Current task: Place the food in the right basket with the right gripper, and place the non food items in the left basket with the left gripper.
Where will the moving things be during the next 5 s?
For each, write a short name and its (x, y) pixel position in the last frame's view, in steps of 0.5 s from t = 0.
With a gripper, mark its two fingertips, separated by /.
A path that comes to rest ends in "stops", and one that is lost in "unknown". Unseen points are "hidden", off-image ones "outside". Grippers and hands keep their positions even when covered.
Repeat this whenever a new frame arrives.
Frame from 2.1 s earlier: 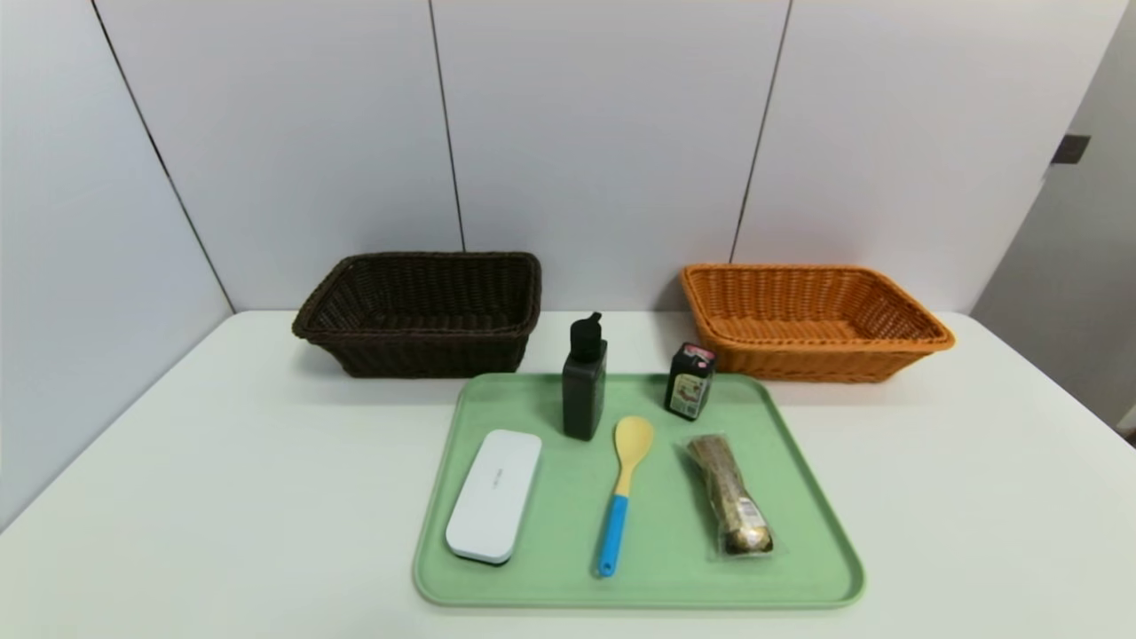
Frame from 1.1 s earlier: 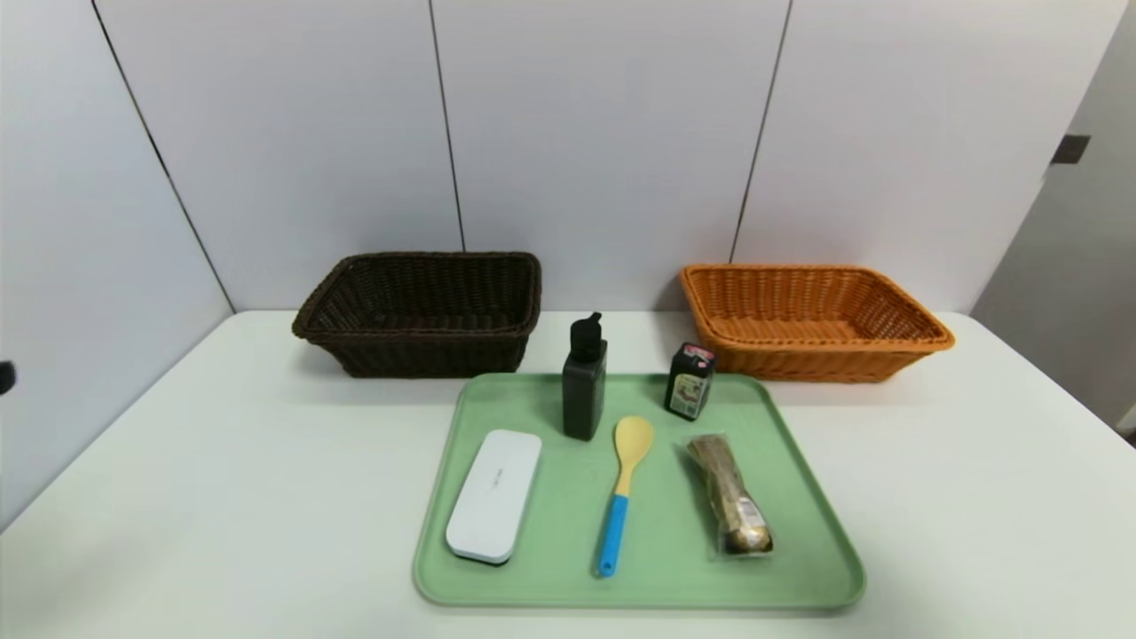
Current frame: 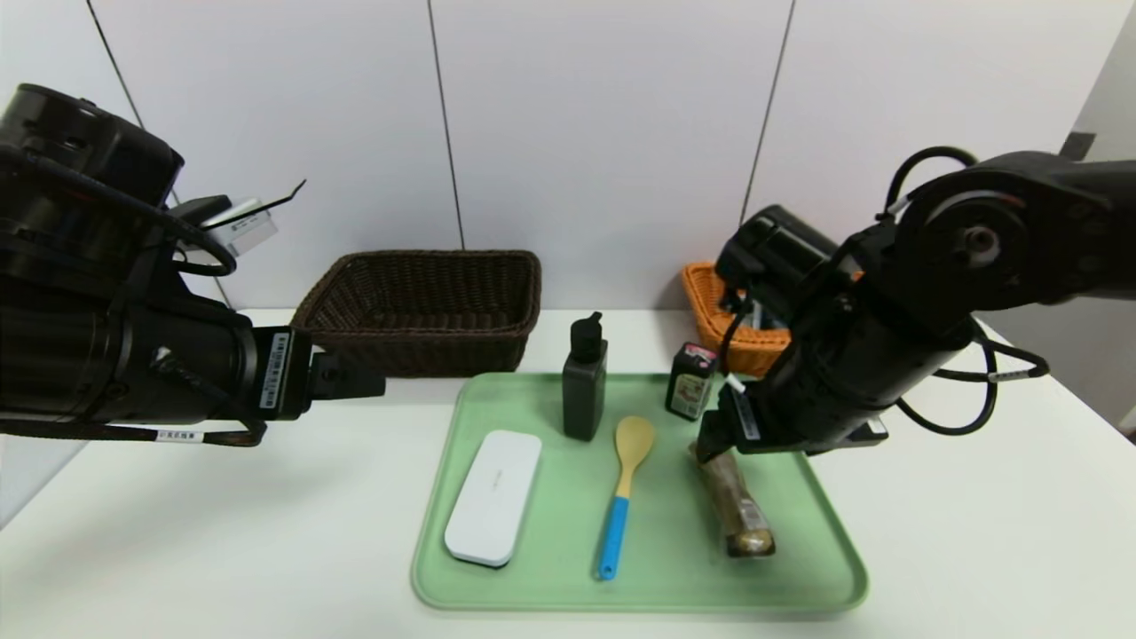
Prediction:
clear-wrapped gold snack packet: (731, 495) (731, 495) (731, 495) (751, 481) (771, 467) (795, 379) (822, 241) (808, 263) (794, 285) (781, 305) (781, 305)
robot's left gripper: (270, 387)/(375, 384) (272, 396)/(377, 394) (266, 405)/(372, 403) (262, 417)/(368, 417) (255, 426)/(362, 427) (249, 426)/(356, 426) (251, 420)/(358, 421) (255, 414)/(361, 416) (271, 410)/(375, 411) stops
robot's right gripper: (713, 453)/(814, 444) (693, 494)/(790, 482) (685, 500)/(779, 484) (700, 503)/(751, 497) (734, 482)/(742, 482) (795, 417)/(804, 417) (814, 250)/(821, 252) (796, 240)/(802, 242) (804, 262)/(809, 264) (791, 262)/(824, 272) (784, 236)/(841, 253)

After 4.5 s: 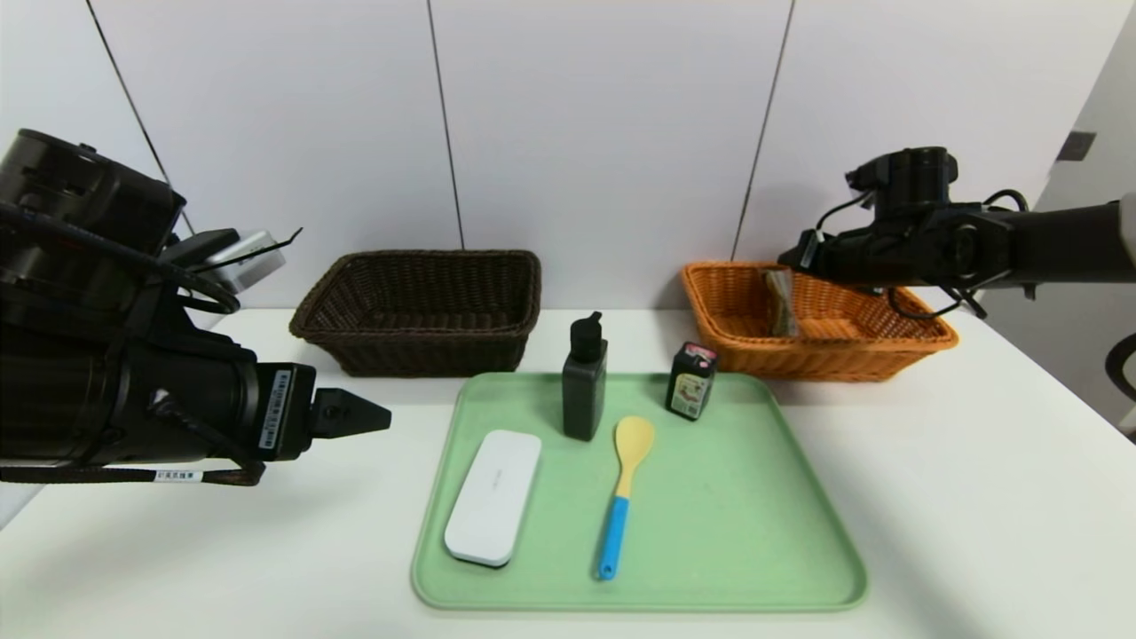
small dark labelled candy container: (690, 382) (690, 382) (690, 382) (690, 382) (690, 382) (690, 382) (690, 382) (690, 382) (693, 383) (702, 383) (714, 378)
robot's left gripper: (279, 415)/(382, 417) (277, 414)/(381, 414) (267, 423)/(372, 423) (247, 440)/(354, 441) (241, 447)/(349, 449) (242, 453)/(349, 456) (242, 467)/(349, 471) (245, 474)/(351, 480) (245, 478)/(352, 484) (244, 488)/(350, 495) (243, 492)/(349, 499)
robot's right gripper: (792, 262)/(823, 272) (786, 239)/(841, 255) (728, 283)/(810, 317) (699, 315)/(784, 374) (671, 324)/(750, 382) (666, 345)/(743, 397) (670, 342)/(744, 392) (670, 348)/(742, 398) (667, 354)/(738, 403) (684, 368)/(717, 390) (697, 370)/(731, 392)

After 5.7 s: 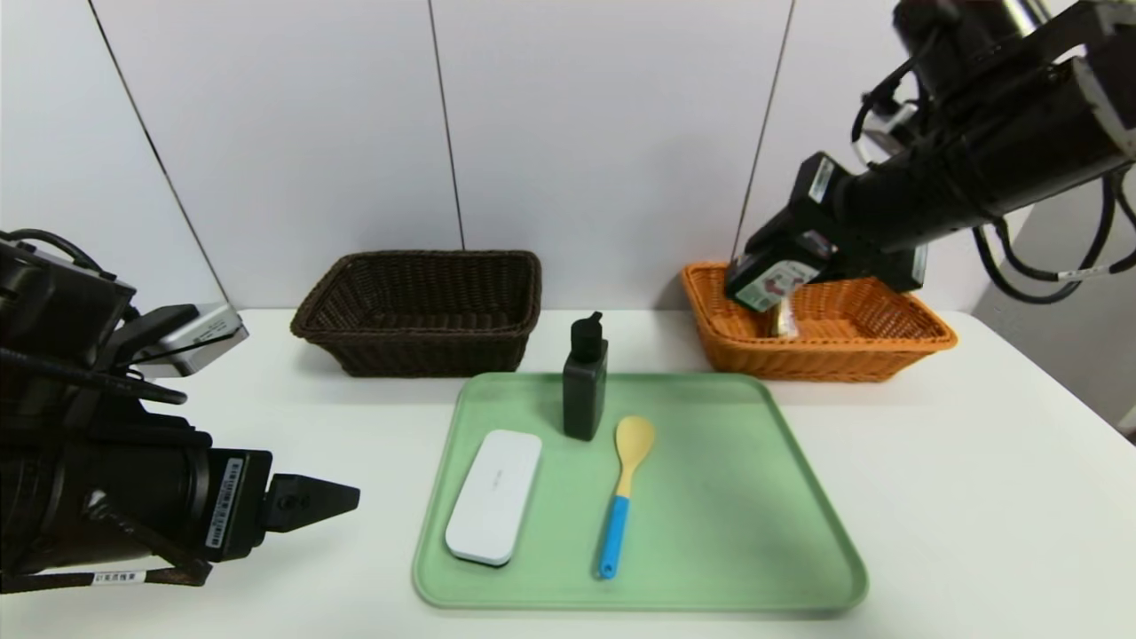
small dark labelled candy container: (776, 273) (866, 215) (860, 244) (847, 279) (836, 309) stops
robot's left gripper: (244, 491)/(350, 497) (247, 490)/(353, 497) (267, 470)/(369, 476) (266, 470)/(369, 475) (263, 477)/(366, 481) (267, 454)/(369, 457) (350, 379)/(450, 384) (445, 397)/(543, 409) (492, 407)/(583, 424) (516, 408)/(602, 436) (535, 398)/(619, 422)
robot's right gripper: (746, 277)/(784, 303) (856, 185)/(889, 210) (846, 261)/(877, 280) (837, 304)/(869, 318) (823, 281)/(878, 306) (802, 175)/(872, 209) (802, 222)/(896, 244) (830, 276)/(937, 303) (834, 258)/(936, 289) (784, 324)/(876, 314) (776, 348)/(857, 318)

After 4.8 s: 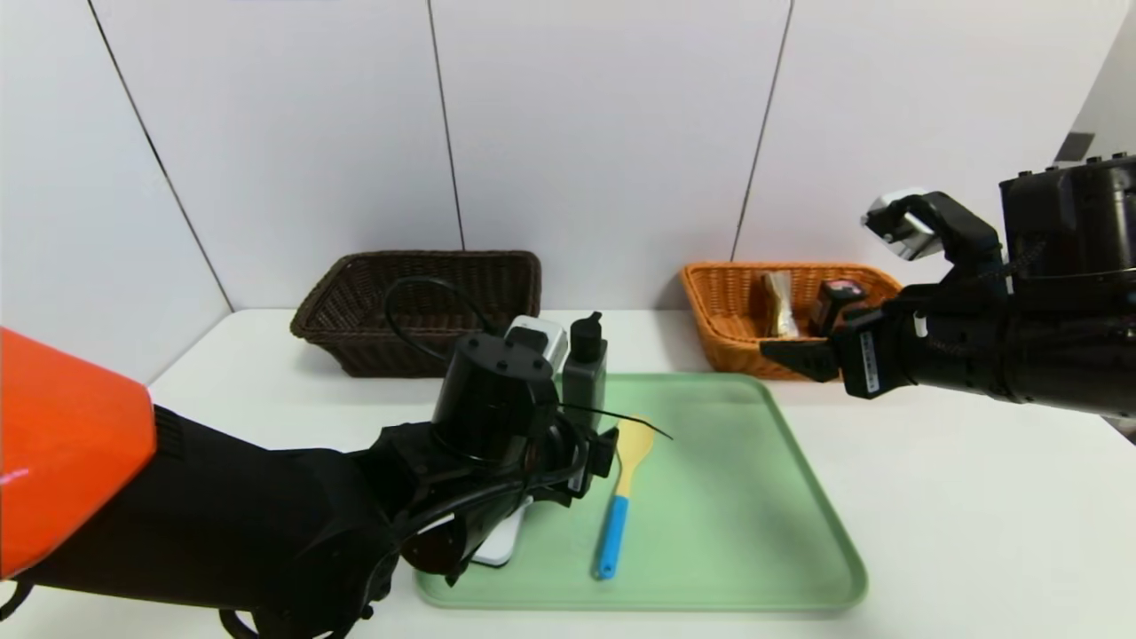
black pump bottle: (584, 380) (584, 380) (584, 380) (584, 380) (585, 378) (589, 365) (589, 249) (370, 160) (354, 210) (367, 268) (379, 295)
robot's left gripper: (527, 404)/(612, 430) (547, 381)/(629, 401) (556, 364)/(635, 379) (564, 361)/(640, 374) (577, 366)/(624, 375) (589, 361)/(615, 367) (582, 265)/(614, 267) (370, 167)/(399, 164) (338, 218)/(364, 215) (363, 266)/(386, 264) (360, 284)/(403, 280)
robot's right gripper: (774, 351)/(855, 320) (778, 361)/(859, 330) (778, 380)/(858, 348) (779, 387)/(857, 355) (781, 398)/(860, 366) (784, 403)/(863, 370) (784, 391)/(866, 368) (783, 401)/(865, 378) (777, 403)/(860, 386) (771, 405)/(853, 390) (769, 409)/(850, 393)

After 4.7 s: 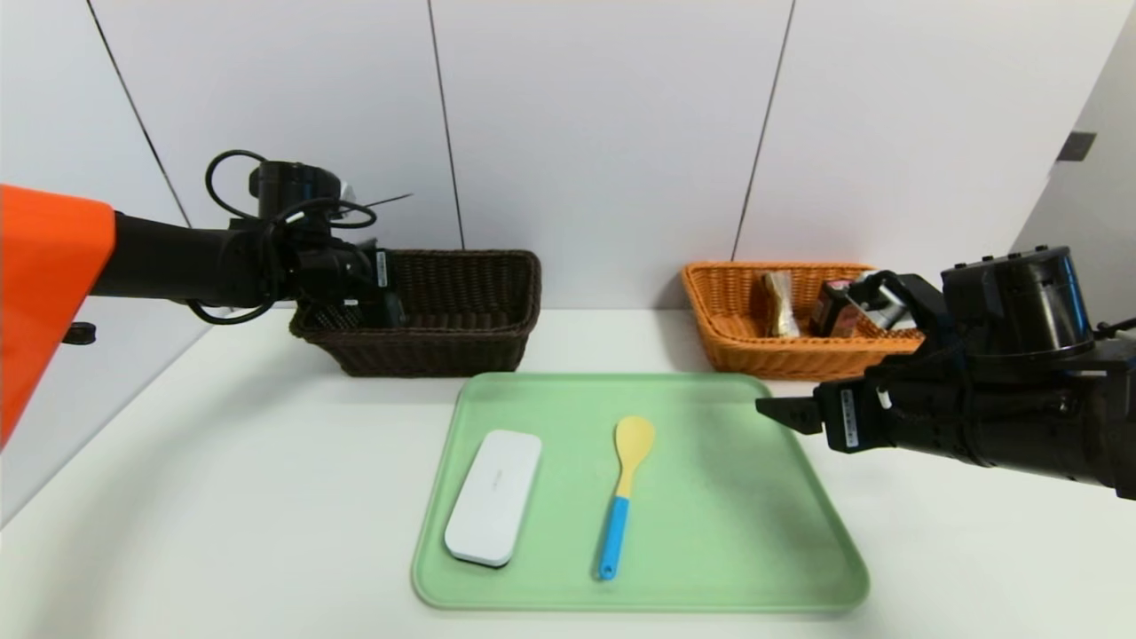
white flat case: (493, 497) (493, 497) (493, 497) (493, 497) (493, 497) (493, 497) (493, 497) (493, 497) (496, 499) (499, 487) (489, 372)
robot's left gripper: (364, 277)/(394, 274) (352, 273)/(405, 267) (329, 179)/(407, 172) (370, 320)/(466, 336) (422, 409)/(518, 436) (436, 464)/(530, 493) (449, 479)/(542, 509) (463, 483)/(553, 512) (477, 493)/(539, 514) (480, 489)/(531, 506) (480, 391)/(537, 402)
robot's right gripper: (770, 408)/(851, 392) (768, 411)/(849, 394) (768, 413)/(849, 399) (788, 437)/(875, 420) (799, 436)/(889, 424) (798, 445)/(888, 432) (794, 447)/(884, 433) stops

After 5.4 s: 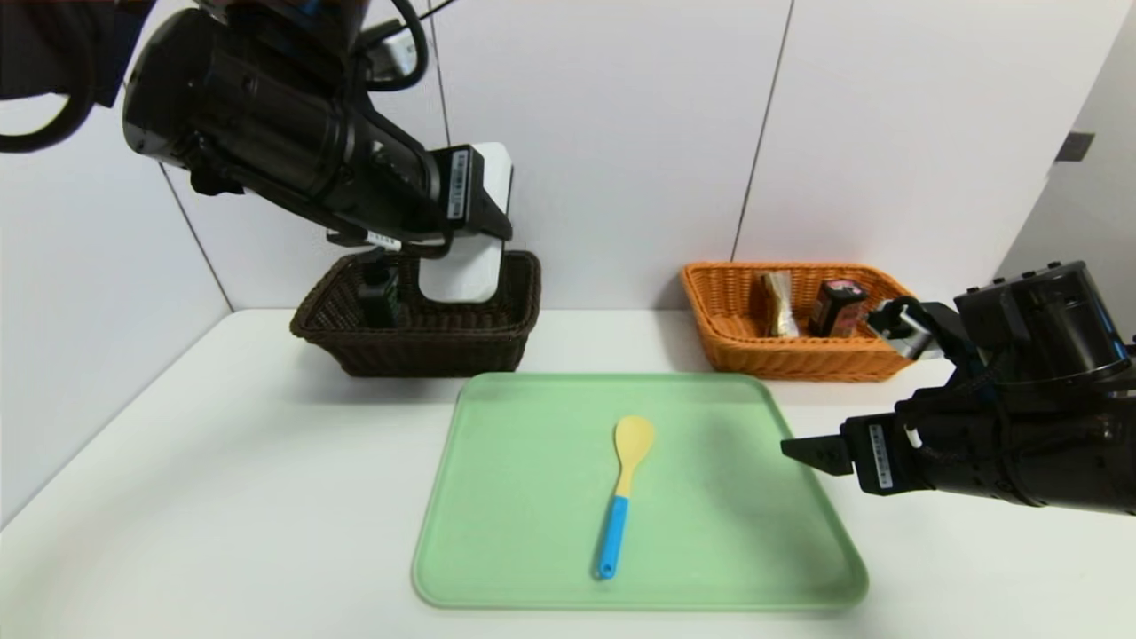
white flat case: (467, 224) (434, 219) (447, 259) (444, 282) hidden hidden hidden hidden hidden hidden hidden
robot's left gripper: (451, 242)/(508, 237) (408, 225)/(459, 218) (431, 267)/(473, 262) (430, 287)/(470, 284) (423, 290)/(478, 286) (447, 233)/(524, 232) (505, 360)/(605, 384) (566, 423)/(671, 456) (572, 445)/(671, 483) (581, 462)/(674, 502) (579, 468)/(670, 508)
robot's right gripper: (795, 451)/(885, 437) (799, 456)/(890, 441) (809, 462)/(901, 447) (811, 464)/(902, 449) (810, 469)/(900, 454) (811, 472)/(902, 456) (810, 460)/(901, 445) (817, 379)/(912, 370) (875, 371)/(978, 356) (881, 387)/(984, 372) (882, 406)/(985, 390)

